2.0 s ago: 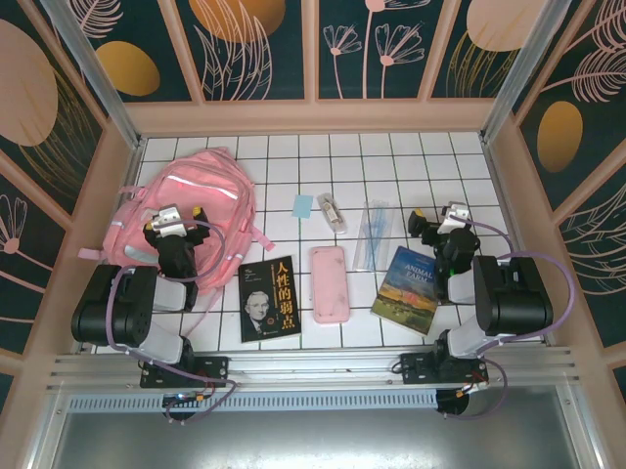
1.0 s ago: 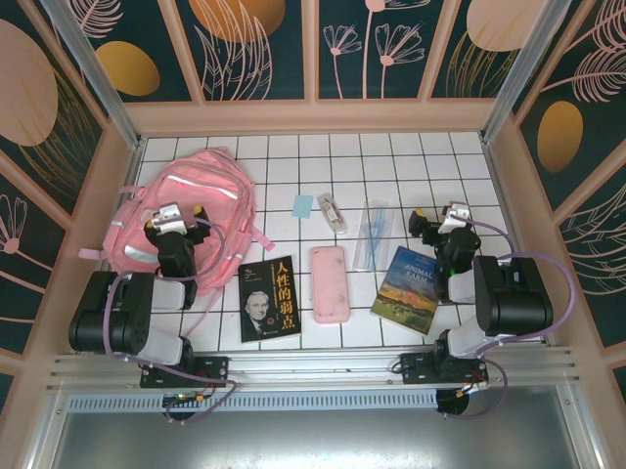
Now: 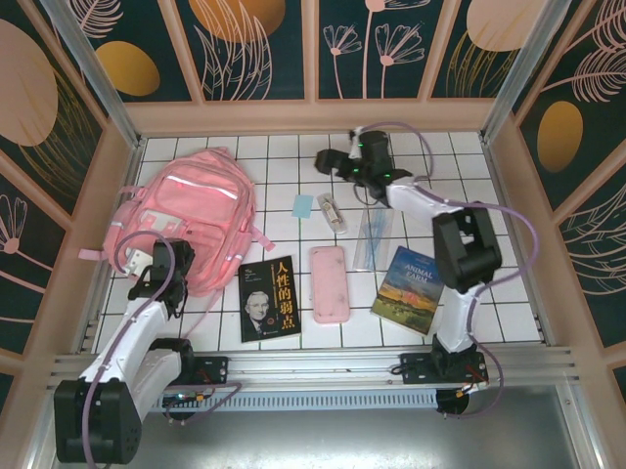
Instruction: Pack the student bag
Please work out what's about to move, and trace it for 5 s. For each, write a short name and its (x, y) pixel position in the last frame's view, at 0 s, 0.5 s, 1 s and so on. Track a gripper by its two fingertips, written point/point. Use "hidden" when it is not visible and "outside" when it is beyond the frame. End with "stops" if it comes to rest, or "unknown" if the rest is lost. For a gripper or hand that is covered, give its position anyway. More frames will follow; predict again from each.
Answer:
pink backpack: (183, 222) (184, 214) (184, 215) (233, 193) (263, 176) (260, 174) (264, 172) (287, 167) (285, 177) stops
robot's left gripper: (161, 284)/(177, 253) (168, 276)/(176, 261) (168, 281)/(182, 257) (182, 226)/(198, 204) (187, 187)/(209, 166) (180, 212)/(200, 185) (214, 233)/(229, 206) (215, 199)/(233, 174) (217, 184)/(234, 160) (210, 211)/(229, 187) (235, 201)/(253, 178)
robot's right gripper: (320, 159)/(345, 165) (255, 178)/(276, 181) (246, 185)/(246, 185) (284, 170)/(284, 170) (292, 210)/(310, 217) (340, 166)/(360, 174) (329, 167)/(329, 167) (334, 180)/(334, 180) (289, 216)/(303, 220) (342, 170)/(359, 176) (339, 184)/(340, 184)

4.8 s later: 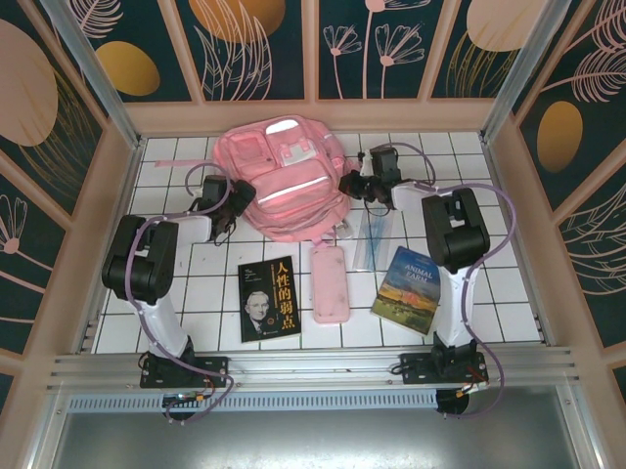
pink backpack: (285, 178) (285, 185) (286, 191) (287, 191) (289, 191) (290, 193) stops
robot's left gripper: (231, 215)/(248, 191) (224, 176)/(246, 155) (249, 172)/(282, 169) (287, 202)/(313, 209) (303, 202)/(303, 202) (301, 187)/(302, 187) (302, 183)/(303, 183) (299, 170)/(299, 170) stops
robot's right gripper: (339, 185)/(339, 185) (300, 214)/(312, 218) (359, 182)/(386, 193) (371, 205)/(394, 215) (360, 211)/(374, 215) (339, 216)/(346, 217) (338, 215)/(348, 216) (335, 201)/(346, 201) (337, 206)/(347, 208) (342, 206)/(351, 210) (345, 214)/(355, 219)

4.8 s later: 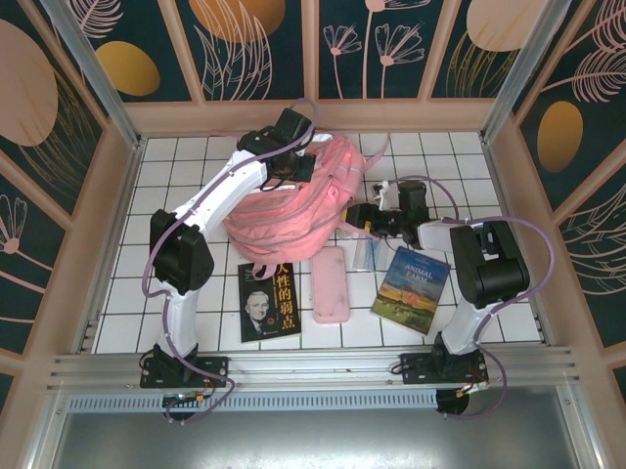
pink backpack: (292, 196) (292, 196) (293, 196) (293, 196) (294, 196) (294, 197) (294, 197) (295, 197) (299, 194) (303, 189) (307, 184)
robot's left gripper: (302, 171)/(302, 171) (302, 171)/(303, 171) (303, 171)/(304, 171) (304, 171)/(304, 171) (305, 171)/(306, 171) (305, 171)/(306, 171) (305, 171)/(306, 171) (305, 170)/(306, 170) (312, 168)/(312, 168) (322, 171)/(322, 171) (321, 169)/(322, 169)
robot's right gripper: (343, 216)/(354, 221) (345, 206)/(353, 210) (345, 190)/(354, 193) (341, 202)/(353, 206) (341, 208)/(354, 212) (337, 202)/(349, 206) (341, 206)/(346, 208) (348, 212)/(350, 212) (353, 211)/(353, 211) (340, 220)/(340, 220) (305, 227)/(305, 227)

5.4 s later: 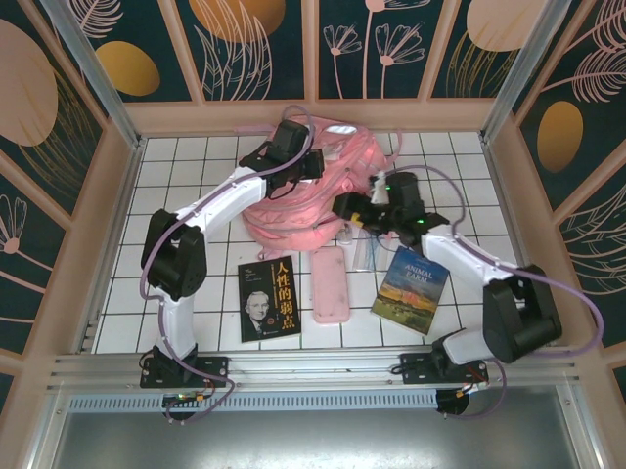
pink backpack: (310, 184) (310, 185) (307, 181) (308, 179) (308, 178) (312, 176) (319, 175) (328, 172) (335, 168) stops
robot's left gripper: (319, 163)/(320, 163) (319, 164)/(320, 164) (283, 146)/(311, 140) (295, 199)/(311, 198) (295, 221)/(311, 220) (304, 222)/(307, 222) (284, 219)/(285, 219) (277, 214)/(278, 214) (280, 219)/(281, 219) (291, 222)/(309, 218) (307, 220)/(319, 214)
robot's right gripper: (332, 208)/(351, 218) (334, 207)/(344, 214) (337, 197)/(337, 197) (330, 187)/(330, 188) (330, 189)/(330, 189) (331, 192)/(331, 193) (340, 190)/(341, 190) (349, 186)/(350, 187) (368, 170)/(371, 174) (369, 174)/(372, 177) (371, 176)/(373, 178)

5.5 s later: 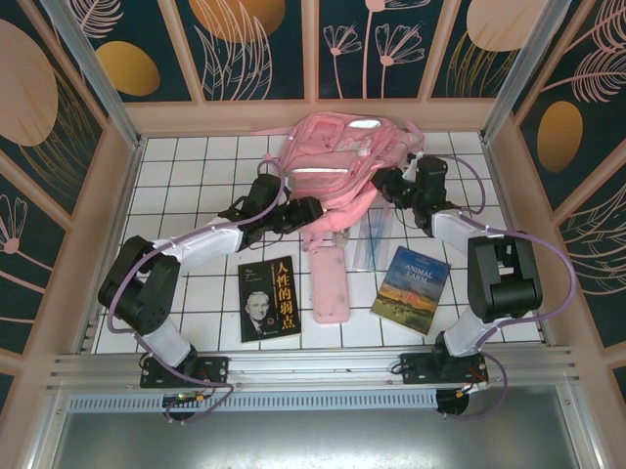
pink backpack: (340, 170) (339, 171) (338, 172) (337, 174) (336, 177) (335, 181) (335, 180) (335, 180) (335, 177) (325, 173) (311, 169)
robot's left gripper: (307, 218)/(322, 211) (311, 216)/(325, 209) (316, 218)/(319, 217) (306, 215)/(307, 215) (297, 212)/(297, 212) (317, 222)/(317, 222) (324, 219)/(325, 219) (323, 219)/(323, 219) (321, 223)/(322, 223) (286, 225)/(287, 225) (285, 210)/(286, 210)
robot's right gripper: (371, 176)/(373, 178) (368, 178)/(370, 181) (368, 182)/(370, 184) (371, 186)/(372, 187) (368, 185)/(371, 188) (366, 178)/(382, 193) (344, 206)/(351, 217) (346, 210)/(356, 229) (345, 213)/(345, 213) (363, 206)/(363, 207) (354, 178)/(354, 178)

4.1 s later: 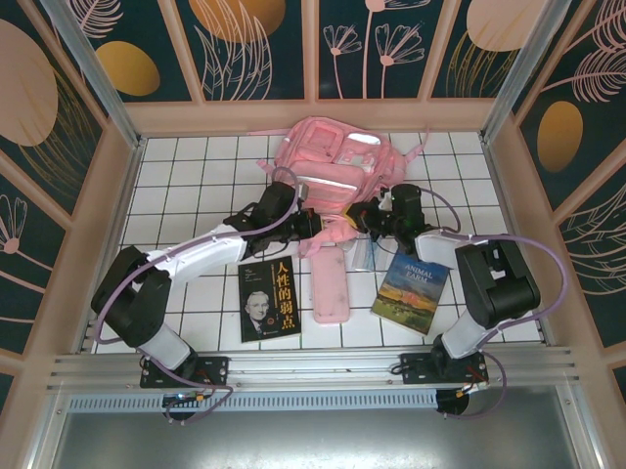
pink backpack: (335, 177) (322, 172) (307, 170) (292, 181) (290, 178) (288, 177) (287, 178) (287, 180) stops
robot's left gripper: (318, 223)/(318, 223) (283, 224)/(284, 224) (295, 212)/(296, 212) (328, 213)/(329, 213) (317, 222)/(318, 222) (240, 219)/(241, 218) (228, 214)/(238, 209) (216, 247)/(243, 232) (230, 293)/(246, 280) (235, 292)/(248, 282) (235, 292)/(247, 283)
robot's right gripper: (346, 212)/(346, 212) (363, 205)/(363, 206) (353, 173)/(353, 174) (365, 176)/(384, 196) (342, 200)/(342, 201) (348, 193)/(349, 196) (343, 186)/(349, 197) (329, 209)/(348, 218) (290, 268)/(304, 269) (282, 278)/(292, 278) (271, 278)/(276, 278)

